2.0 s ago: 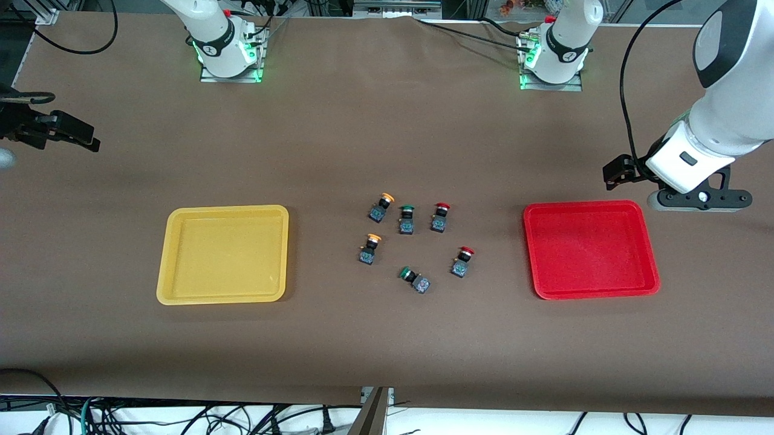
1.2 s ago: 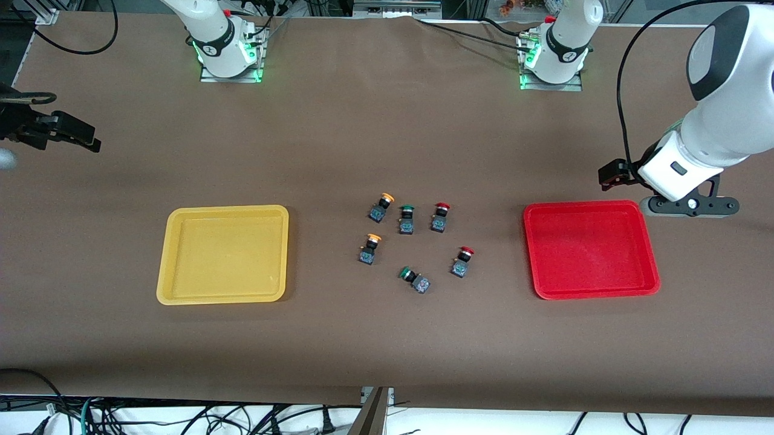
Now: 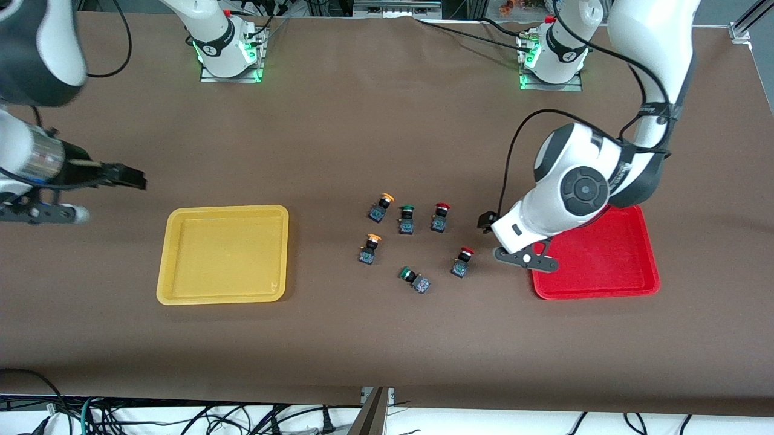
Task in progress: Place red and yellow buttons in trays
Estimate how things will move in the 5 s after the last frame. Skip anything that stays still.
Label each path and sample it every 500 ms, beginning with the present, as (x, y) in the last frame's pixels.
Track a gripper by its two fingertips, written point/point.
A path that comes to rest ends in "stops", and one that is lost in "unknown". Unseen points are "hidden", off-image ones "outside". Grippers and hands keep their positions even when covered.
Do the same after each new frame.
red push button: (462, 262) hidden hidden hidden hidden hidden hidden hidden (554, 249) stops
yellow push button: (369, 249) (369, 249) (369, 249) (369, 249) (369, 249) (369, 249) (367, 249) (275, 264) (226, 257) (196, 253) (188, 254)
robot's left gripper: (488, 229)/(524, 237) (453, 258)/(485, 267) (440, 263)/(470, 272) (448, 267)/(462, 271) (486, 247)/(501, 251) (536, 243)/(551, 248) (539, 244)/(553, 250) (542, 245)/(562, 255) (502, 229)/(536, 238) (432, 212)/(465, 214) (424, 219)/(455, 223)
robot's right gripper: (97, 183)/(141, 185) (197, 227)/(234, 236) (273, 243)/(305, 256) (326, 243)/(356, 255) (345, 245)/(375, 254) (354, 251)/(382, 259) (360, 258)/(374, 262) (272, 271)/(288, 272) (215, 262)/(230, 262) (181, 257)/(196, 257) (172, 257)/(194, 257)

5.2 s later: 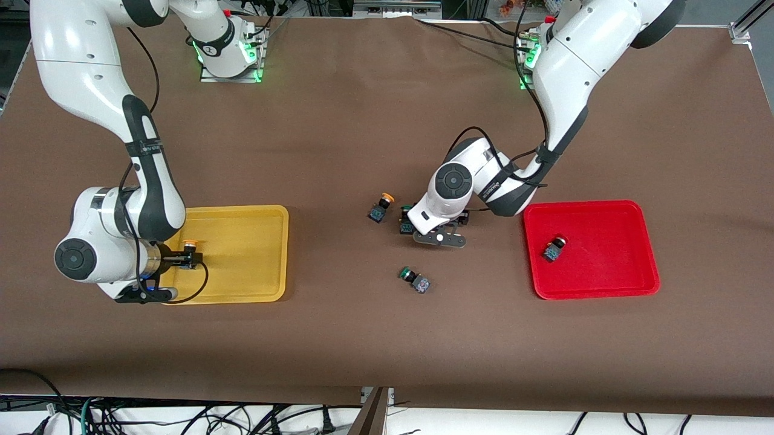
yellow push button: (381, 208) (381, 208) (381, 208) (381, 208) (381, 208) (381, 208) hidden (275, 248) (258, 250) stops
robot's left gripper: (422, 218)/(452, 222) (433, 222)/(447, 224) (492, 218)/(507, 219) (569, 234)/(583, 240) (589, 250)/(602, 257) (591, 242)/(618, 258) (591, 189)/(630, 205) (622, 166)/(669, 181) (626, 191)/(674, 198) (627, 169)/(673, 171) (630, 172)/(675, 171)
robot's right gripper: (168, 259)/(197, 259) (208, 258)/(241, 261) (293, 235)/(323, 246) (347, 212)/(375, 226) (362, 204)/(389, 218) (371, 213)/(382, 218) (323, 235)/(336, 240) (253, 259)/(267, 261) (238, 255)/(264, 257) (181, 241)/(218, 241) (119, 190)/(161, 190)

